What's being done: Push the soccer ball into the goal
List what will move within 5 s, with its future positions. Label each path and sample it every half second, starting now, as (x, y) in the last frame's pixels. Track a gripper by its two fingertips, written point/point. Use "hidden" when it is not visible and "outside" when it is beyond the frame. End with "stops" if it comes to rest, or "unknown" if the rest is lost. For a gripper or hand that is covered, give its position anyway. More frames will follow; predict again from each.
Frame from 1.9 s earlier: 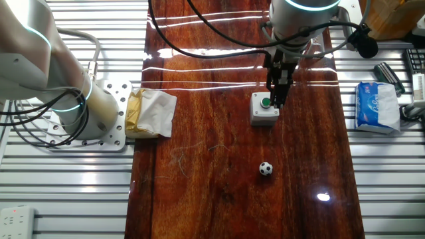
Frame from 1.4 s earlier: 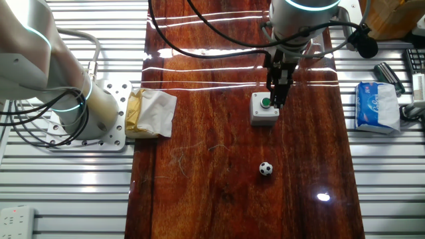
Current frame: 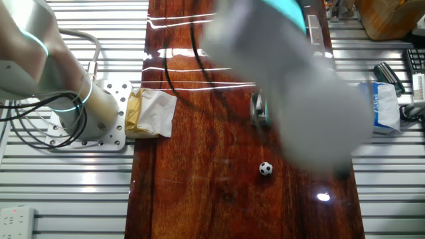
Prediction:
gripper: (268, 86)/(268, 87) (264, 84)/(264, 84) (264, 83)/(264, 83) (264, 83)/(264, 83) (264, 83)/(264, 83) (263, 85)/(263, 85) (271, 97)/(271, 97) (275, 123)/(275, 123) (275, 129)/(275, 129) stops

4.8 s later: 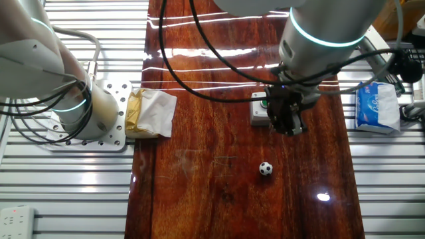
gripper: (274, 129)/(274, 129) (284, 144)/(284, 144) (275, 166)/(275, 166) (281, 178)/(281, 178) (292, 177)/(292, 177) (290, 177)/(290, 177) stops

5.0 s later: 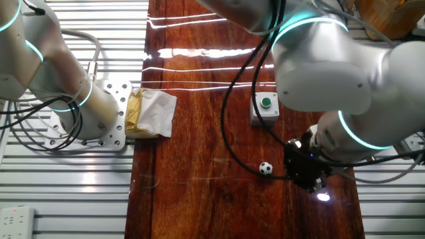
small soccer ball: (266, 169) (266, 169) (266, 169) (266, 169) (264, 167) (257, 166) stops
gripper: (287, 177)/(287, 177) (287, 179)/(287, 179) (286, 187)/(286, 187) (279, 183)/(279, 183) (272, 180)/(272, 180) (269, 171)/(269, 171) (269, 166)/(269, 166) (266, 168)/(266, 168) (265, 170)/(265, 170) (263, 174)/(263, 174) (262, 178)/(262, 178)

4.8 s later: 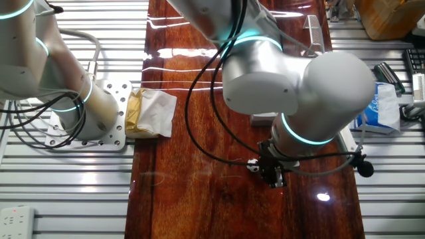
small soccer ball: (254, 165) (254, 166) (245, 164) (236, 164) (229, 162) stops
gripper: (262, 177)/(262, 177) (260, 176)/(260, 176) (257, 174)/(257, 174) (257, 173)/(257, 173) (258, 173)/(258, 173) (258, 173)/(258, 173) (258, 173)/(258, 173) (258, 174)/(258, 174) (257, 173)/(257, 173) (247, 177)/(247, 177) (239, 176)/(239, 176)

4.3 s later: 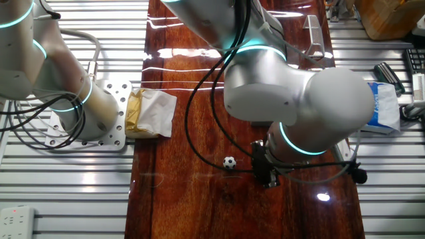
small soccer ball: (229, 163) (229, 163) (229, 163) (229, 163) (224, 143) (222, 129) (229, 114) hidden hidden (233, 115) (234, 115)
gripper: (253, 175)/(253, 175) (242, 176)/(242, 176) (232, 178)/(232, 178) (229, 176)/(229, 176) (232, 159)/(232, 159) (233, 146)/(233, 146) (231, 146)/(231, 146) (230, 144)/(230, 144) (231, 138)/(231, 138) (232, 135)/(232, 135) (239, 128)/(239, 128)

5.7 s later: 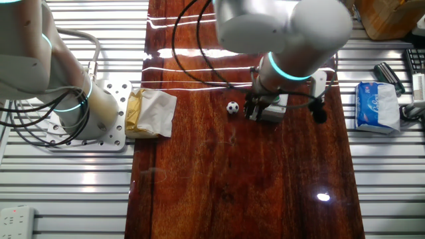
gripper: (246, 115)/(246, 115) (247, 112)/(247, 112) (246, 116)/(246, 116) (240, 122)/(240, 122) (231, 134)/(231, 134) (229, 137)/(229, 137) (228, 137)/(228, 137) (229, 137)/(229, 137) (228, 137)/(228, 137) (229, 137)/(229, 137) (231, 136)/(231, 136)

